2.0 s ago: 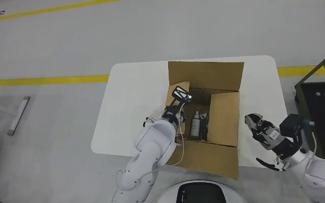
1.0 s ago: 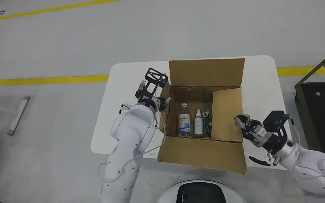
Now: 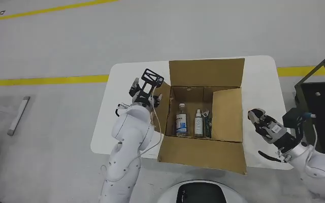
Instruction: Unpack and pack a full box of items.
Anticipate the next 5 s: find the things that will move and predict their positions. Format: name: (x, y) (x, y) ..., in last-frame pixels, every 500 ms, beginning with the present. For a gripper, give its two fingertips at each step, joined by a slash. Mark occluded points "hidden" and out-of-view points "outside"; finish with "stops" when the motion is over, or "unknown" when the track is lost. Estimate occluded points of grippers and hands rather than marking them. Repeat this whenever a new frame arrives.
robot's left gripper: (133, 81)/(162, 97) (167, 78)/(203, 94) (199, 111)/(232, 114) (204, 115)/(237, 117) (201, 117)/(231, 114) (203, 126)/(229, 118) (208, 128)/(233, 117) (223, 121)/(251, 112) (250, 125)/(288, 124) (249, 134)/(287, 139) (246, 134)/(284, 138)
robot's right gripper: (247, 112)/(247, 111) (260, 114)/(260, 114) (258, 117)/(258, 117) (252, 119)/(252, 119) (248, 120)/(249, 120) (240, 125)/(240, 125) (237, 126)/(237, 126) (254, 118)/(264, 117) (296, 109)/(312, 114) (299, 107)/(315, 108) (277, 109)/(285, 108)

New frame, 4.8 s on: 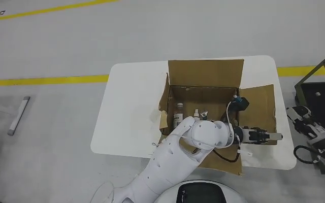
robot's left gripper: (247, 134)/(285, 138) (245, 135)/(282, 138) (237, 124)/(274, 126) (199, 91)/(221, 85) (171, 89)/(185, 86) (160, 87)/(165, 87) (158, 93)/(159, 93) (153, 97)/(157, 97) (148, 99)/(162, 99) (162, 90)/(195, 91) (182, 110)/(214, 117)
robot's right gripper: (285, 108)/(292, 108) (267, 113)/(274, 112) (265, 113)/(266, 113) (264, 115)/(264, 115) (263, 116)/(263, 116) (263, 115)/(263, 115) (262, 116)/(263, 116) (261, 116)/(261, 116) stops

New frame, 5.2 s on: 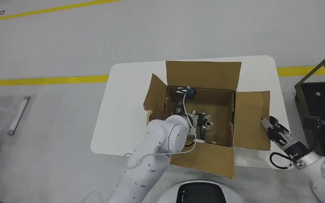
clear plastic water bottle: hidden hidden (175, 121) (175, 121) hidden hidden hidden hidden hidden (194, 108) (188, 94)
robot's left gripper: (181, 111)/(213, 118) (179, 115)/(210, 121) (172, 120)/(202, 123) (169, 120)/(199, 123) (167, 121)/(196, 123) (163, 117)/(190, 123) (166, 121)/(185, 125) (165, 123)/(187, 128) (170, 123)/(183, 126) (183, 113)/(198, 116) (182, 102)/(197, 104)
robot's right gripper: (260, 119)/(260, 119) (260, 118)/(260, 118) (261, 119)/(262, 119) (261, 121)/(261, 121) (260, 121)/(260, 121) (260, 121)/(261, 120) (261, 120)/(261, 120) (260, 119)/(260, 119) (260, 119)/(260, 119) (265, 115)/(266, 115) (267, 110)/(275, 109)

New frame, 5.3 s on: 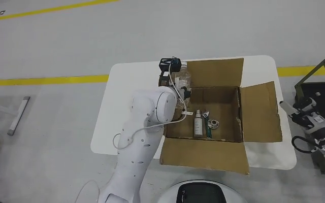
clear plastic water bottle: (183, 83) (169, 68) (149, 83) (134, 97) (133, 107) (132, 118) (132, 127) (131, 133) (132, 136) stops
robot's left gripper: (175, 90)/(191, 91) (161, 73)/(178, 72) (127, 72)/(144, 71) (125, 95)/(140, 96) (126, 96)/(141, 96) (119, 115)/(133, 117) (125, 130)/(137, 133) (122, 133)/(134, 135) (123, 137)/(136, 140) (118, 136)/(142, 142) (116, 134)/(142, 139)
robot's right gripper: (279, 104)/(299, 100) (266, 104)/(288, 91) (237, 113)/(256, 100) (233, 115)/(252, 102) (234, 114)/(253, 102) (232, 115)/(251, 103) (230, 114)/(248, 102) (231, 114)/(249, 102) (230, 115)/(248, 102) (227, 117)/(246, 102) (205, 112)/(212, 106)

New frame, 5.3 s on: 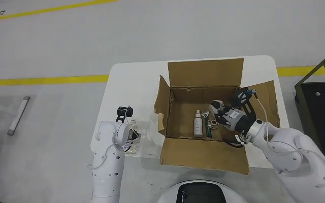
small white spray bottle: (198, 124) (198, 124) (198, 124) (198, 124) (198, 125) (198, 125) (198, 125) (198, 125) (197, 125) (196, 124) (200, 113)
robot's right gripper: (207, 106)/(208, 106) (207, 104)/(207, 104) (201, 108)/(202, 108) (201, 112)/(201, 112) (192, 120)/(206, 117) (188, 123)/(208, 120) (185, 123)/(213, 120) (186, 122)/(205, 120) (185, 123)/(206, 121) (192, 119)/(197, 119) (197, 105)/(199, 107)

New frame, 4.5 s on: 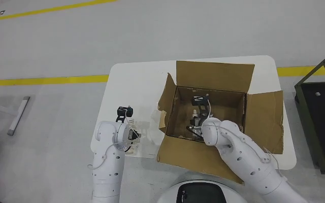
small white spray bottle: (196, 124) (200, 113) (203, 113) (239, 116) (274, 118) (298, 125) (274, 147) (272, 147) stops
robot's right gripper: (192, 119)/(197, 119) (197, 105)/(199, 107) (200, 104)/(201, 106) (219, 85)/(218, 87) (307, 77)/(309, 78) (294, 119)/(300, 120) (269, 134)/(275, 134) (262, 135)/(276, 136) (281, 117)/(296, 128) (299, 105)/(287, 112) (276, 109)/(275, 109)

